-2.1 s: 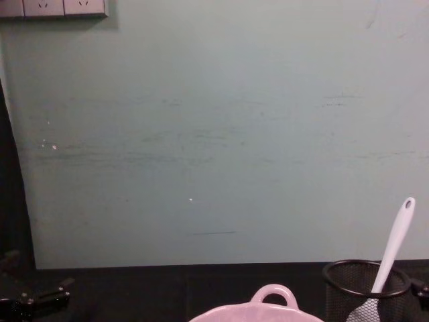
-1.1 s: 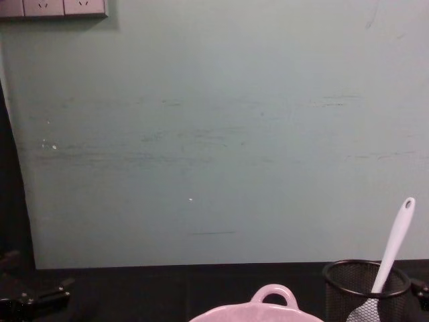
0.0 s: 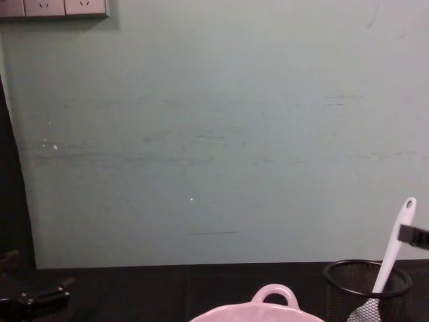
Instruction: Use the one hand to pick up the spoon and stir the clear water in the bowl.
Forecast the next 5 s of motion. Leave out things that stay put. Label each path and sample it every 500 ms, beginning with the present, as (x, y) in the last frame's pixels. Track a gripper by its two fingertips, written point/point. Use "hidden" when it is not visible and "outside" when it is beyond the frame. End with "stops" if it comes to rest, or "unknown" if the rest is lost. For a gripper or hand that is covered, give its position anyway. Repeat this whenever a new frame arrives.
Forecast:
white silicone spatula: (381, 277) (381, 277) (381, 277) (381, 273) (372, 219) (364, 171) (364, 170) (364, 170) (363, 170) (307, 178) (280, 214)
robot's right gripper: (404, 234)/outside (379, 211)/(407, 234) (377, 214)/(392, 230) (386, 220)/(390, 223) (373, 172)/(378, 172) (356, 119)/(361, 118) (356, 117)/(361, 116) (356, 118)/(361, 117) (354, 117)/(359, 116) (299, 123)/(305, 122) (249, 155)/(254, 153)

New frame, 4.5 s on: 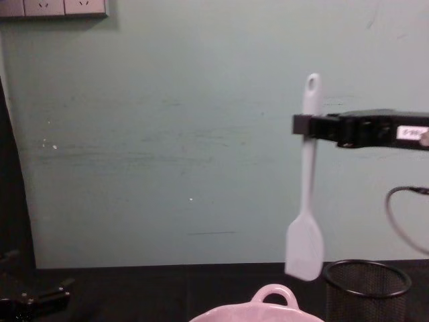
white silicone spatula: (307, 178) (280, 214) (252, 249) (256, 262) (281, 261) (274, 262) (258, 265) (251, 267) (278, 264) (243, 270) (256, 265)
robot's right gripper: (299, 123)/(305, 122) (249, 155)/(254, 153) (234, 196)/(240, 194) (219, 222)/(225, 219) (269, 210)/(275, 208) (265, 221)/(270, 218) (217, 227)/(223, 224) (247, 212)/(253, 211) (281, 209)/(287, 207) (229, 222)/(235, 218) (232, 216)/(238, 214)

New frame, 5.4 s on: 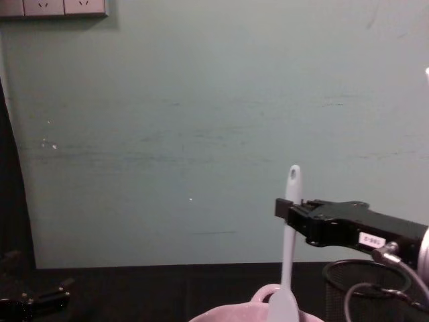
white silicone spatula: (288, 258) (257, 265) (226, 272) (240, 272) (253, 272) (264, 271) (265, 268) (274, 262) (267, 273) (228, 282) (242, 268)
robot's right gripper: (279, 206)/(285, 204) (265, 210)/(271, 208) (215, 220)/(221, 217) (244, 212)/(250, 210) (287, 207)/(293, 205) (238, 227)/(244, 224) (211, 228)/(218, 225) (263, 214)/(269, 211) (255, 224)/(261, 221) (210, 230)/(216, 227) (234, 216)/(241, 213)

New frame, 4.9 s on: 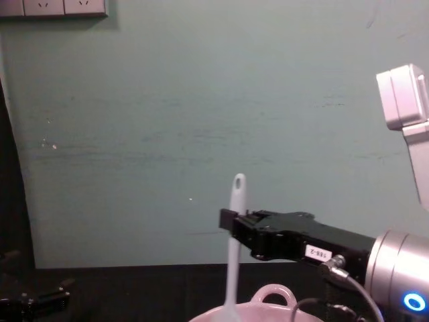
white silicone spatula: (232, 269) (280, 264) (237, 284) (246, 280) (255, 276) (257, 270) (232, 256) (243, 215) (305, 171) (357, 178) (366, 232)
robot's right gripper: (224, 217)/(230, 215) (268, 213)/(274, 210) (223, 232)/(229, 228) (215, 211)/(221, 209) (263, 205)/(270, 203) (235, 229)/(241, 225) (204, 218)/(211, 214) (228, 159)/(235, 156) (288, 108)/(294, 106) (354, 126)/(359, 125) (360, 182)/(365, 182)

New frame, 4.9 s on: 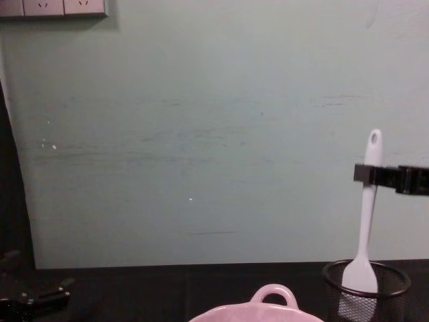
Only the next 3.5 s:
white silicone spatula: (365, 227) (370, 255) (379, 269) (385, 278) stops
robot's right gripper: (360, 172)/(364, 172) (369, 201)/(374, 202) (390, 227)/(399, 233) (397, 224)/(421, 239) (398, 235)/outside outside outside outside

